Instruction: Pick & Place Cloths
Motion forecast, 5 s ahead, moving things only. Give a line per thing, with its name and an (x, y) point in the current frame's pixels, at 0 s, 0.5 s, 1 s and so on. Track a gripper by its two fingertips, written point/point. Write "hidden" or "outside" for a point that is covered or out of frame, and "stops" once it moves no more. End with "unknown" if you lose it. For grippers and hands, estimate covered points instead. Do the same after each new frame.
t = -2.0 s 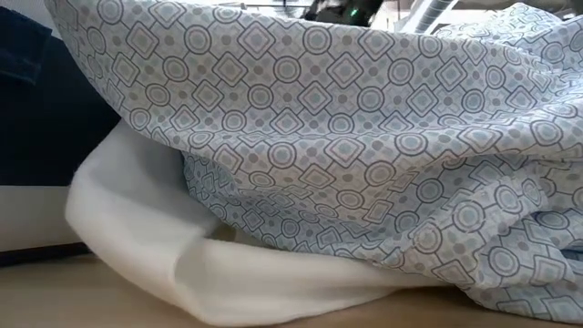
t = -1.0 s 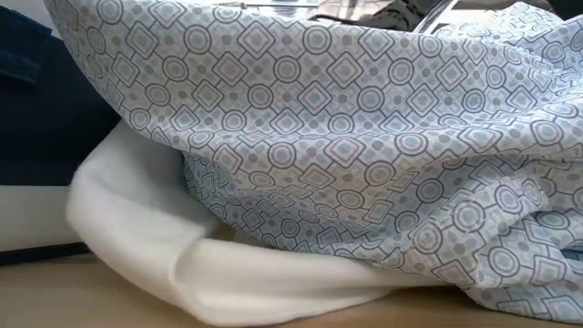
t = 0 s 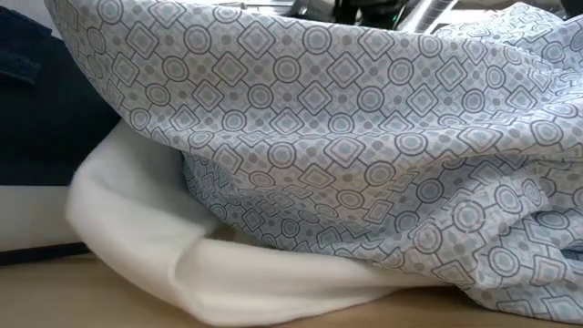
grey geometric-patterned cloth: (355, 141) (355, 141) (355, 141) (355, 141) (355, 141) (355, 141) (355, 141) (355, 141) (355, 146) (355, 155) (336, 135)
right gripper: (305, 82)/(342, 82) (325, 40)/(354, 47) (338, 48)/(366, 54) (328, 56)/(361, 60) (329, 41)/(360, 49) (314, 59)/(350, 63) (356, 59)/(392, 62) (398, 59)/(434, 60) (413, 95)/(442, 97) (410, 155)/(428, 159) (442, 18)/(455, 20)

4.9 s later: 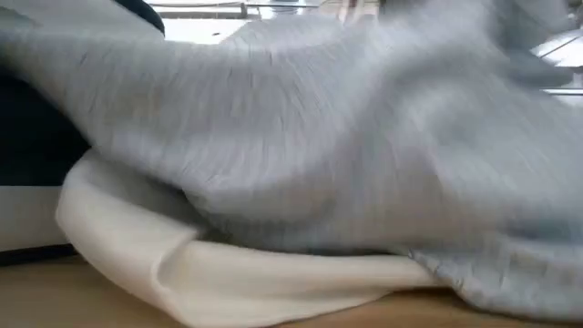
grey geometric-patterned cloth: (346, 141) (293, 109) (289, 116) (275, 118) (268, 118) (279, 117) (311, 115) (296, 57) hidden (178, 9) (163, 35)
bright blue cloth: hidden hidden hidden hidden hidden hidden hidden (205, 140) (207, 153) stops

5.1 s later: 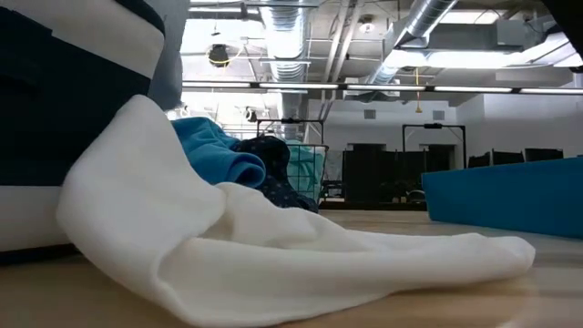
grey geometric-patterned cloth: (159, 41) (164, 46) (173, 77) (173, 79) (173, 80) (173, 80) (173, 80) (171, 83) (169, 86) stops
white cloth: (242, 237) (242, 237) (244, 236) (245, 236) (246, 236) (246, 236) (246, 236) (248, 234) (250, 231) stops

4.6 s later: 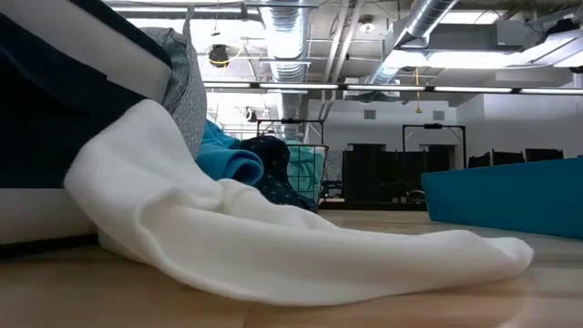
grey geometric-patterned cloth: (167, 89) (167, 89) (167, 89) (165, 86) (160, 77) (140, 51) (114, 18) hidden hidden hidden hidden
left gripper: outside outside outside (116, 50)/(136, 44) (112, 37)/(121, 35) (102, 18)/(111, 16) outside outside outside outside (123, 77)/(155, 70)

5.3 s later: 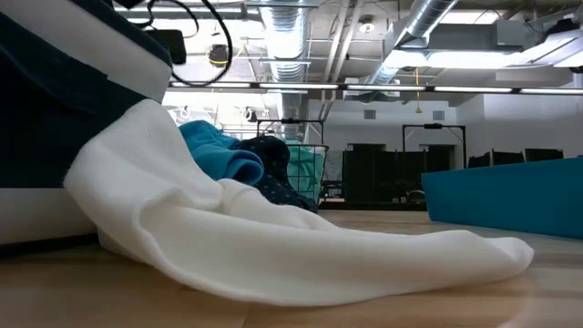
bright blue cloth: (208, 157) (196, 115) (185, 74) (188, 56) (195, 47) (205, 56) (243, 64) (237, 111) (239, 146) (229, 147) (220, 148)
left gripper: (137, 132)/(166, 129) outside outside outside (140, 13)/(147, 11) (145, 11)/(152, 11) (140, 14)/(154, 13) (128, 18)/(185, 5) (123, 15)/(169, 0) (124, 15)/(175, 5) (125, 15)/(179, 9)
right gripper: outside outside outside outside (188, 14)/(204, 19) (192, 18)/(200, 21) (232, 29)/(237, 32) (227, 85)/(232, 87) (232, 142)/(240, 145) (237, 96)/(245, 100) (236, 73)/(245, 79)

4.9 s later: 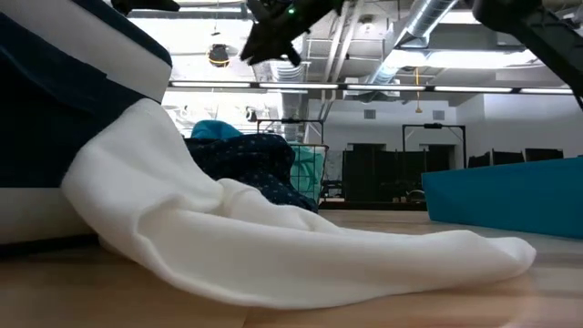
navy dotted cloth: (239, 177) (239, 177) (239, 177) (239, 177) (239, 177) (239, 177) (239, 177) (239, 177) (239, 177) (223, 156) (219, 148)
left gripper: (125, 15)/(179, 9) (125, 15)/(179, 9) (165, 17)/(187, 5) (186, 19)/(190, 4) (186, 19)/(190, 4) (181, 56)/(189, 45) (153, 112)/(174, 106) (130, 161)/(150, 159) (131, 150)/(141, 150) (147, 74)/(154, 73) (152, 51)/(159, 49)
right gripper: (240, 58)/(250, 65) (219, 133)/(228, 137) (228, 128)/(235, 130) (228, 131)/(234, 132) (217, 151)/(224, 153) (251, 56)/(258, 59) outside outside outside outside (189, 46)/(200, 60)

